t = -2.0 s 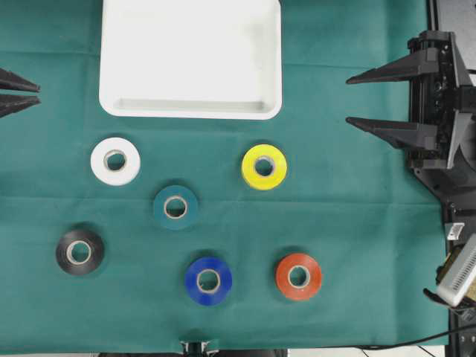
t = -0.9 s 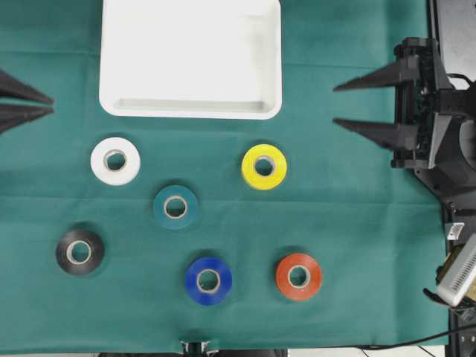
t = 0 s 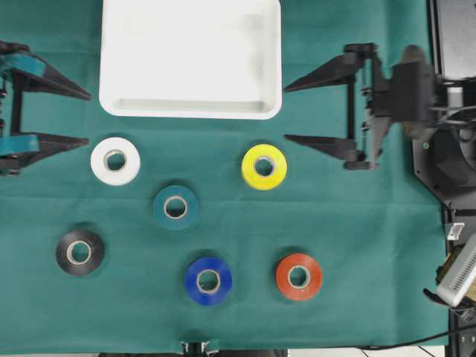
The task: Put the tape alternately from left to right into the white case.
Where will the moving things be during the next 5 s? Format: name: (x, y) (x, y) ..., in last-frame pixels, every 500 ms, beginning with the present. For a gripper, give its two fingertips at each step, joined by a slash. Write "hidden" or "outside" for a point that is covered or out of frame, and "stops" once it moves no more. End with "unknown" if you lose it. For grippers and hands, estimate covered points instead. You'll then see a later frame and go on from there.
robot's left gripper: (88, 92)/(85, 147) (113, 109)/(113, 158) (123, 114)/(123, 162) stops
robot's right gripper: (291, 138)/(291, 91) (250, 146)/(251, 103) (237, 149)/(239, 107) (237, 151)/(238, 110) (219, 178)/(219, 137) (196, 190)/(195, 149) (184, 196)/(184, 157) (177, 204)/(177, 166) (170, 207)/(171, 170) (168, 199)/(169, 177) (169, 193)/(170, 187)

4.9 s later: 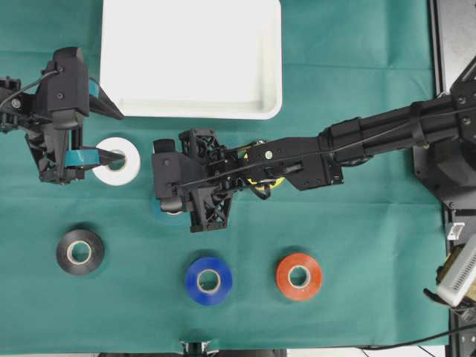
teal tape roll: (174, 203) (171, 192) (168, 181) (165, 144) (154, 91) (143, 74) (144, 65) stops
robot's right gripper: (169, 193)/(169, 187) (169, 191)/(169, 185) (168, 184)/(168, 179) (164, 133)/(165, 128) (151, 75)/(152, 70) (145, 60)/(146, 55) (141, 77)/(151, 43) (140, 88)/(149, 54) (146, 137)/(149, 99) (164, 173)/(164, 135) (179, 177)/(178, 139)

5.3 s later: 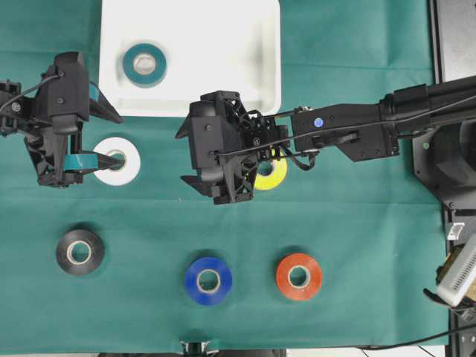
robot's left gripper: (123, 118)/(123, 166) (123, 145)/(120, 193) (116, 210)/(103, 257) (137, 229)/(123, 277) (175, 241)/(168, 289) (201, 240)/(198, 286) (211, 240)/(213, 285) (203, 240)/(209, 283) (208, 242)/(214, 285) (208, 257)/(210, 270) (207, 257)/(209, 270)

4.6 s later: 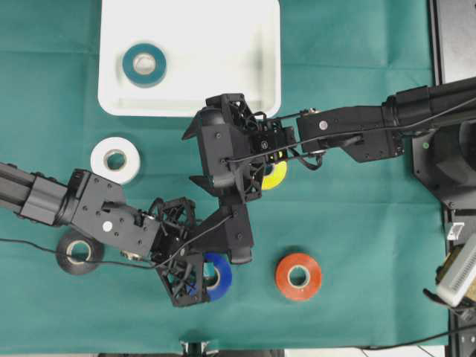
blue tape roll: (208, 277) (200, 276) (178, 268) (156, 261) (136, 227) (120, 178) (125, 111) (130, 53) (144, 30) (147, 30) (147, 27)
robot's left gripper: (208, 257)/(210, 270) (202, 256)/(204, 270) (180, 261)/(181, 275) (160, 245)/(161, 259) (136, 209)/(138, 223) (117, 156)/(120, 168) (120, 88)/(125, 100) (122, 30)/(129, 41) (137, 8)/(143, 19) (138, 6)/(145, 17) outside/(153, 28)

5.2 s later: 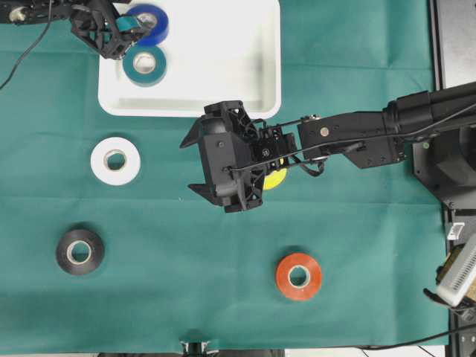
robot's left gripper: outside/(153, 29) (145, 15)/(162, 53) (140, 66)/(148, 109) (134, 104)/(135, 149) (133, 99)/(134, 144) (127, 77)/(132, 122) (121, 64)/(128, 107) stops
robot's right gripper: (190, 187)/(186, 150) (190, 188)/(186, 150) (190, 188)/(186, 150) (190, 187)/(186, 150) (185, 194)/(180, 156) (155, 196)/(150, 159) (124, 196)/(119, 159) (118, 193)/(113, 158) (117, 194)/(114, 160) (115, 180)/(114, 174) (115, 180)/(115, 174)

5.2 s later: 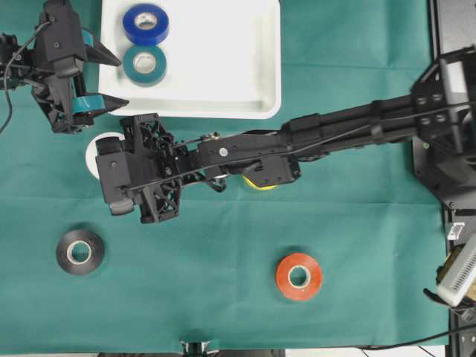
white tape roll: (111, 158) (111, 160) (131, 156) (183, 155) (212, 148) (229, 119) (240, 80) (243, 63) (242, 66) (239, 71) (239, 71)
robot's right gripper: (112, 179)/(112, 173) (112, 181)/(112, 175) (132, 179)/(132, 172) (181, 178)/(181, 171) (214, 176)/(213, 169) (227, 139)/(227, 133) (235, 97)/(236, 91) (236, 85)/(238, 79) (238, 87)/(240, 79) (235, 98)/(242, 68) (234, 115)/(241, 84)

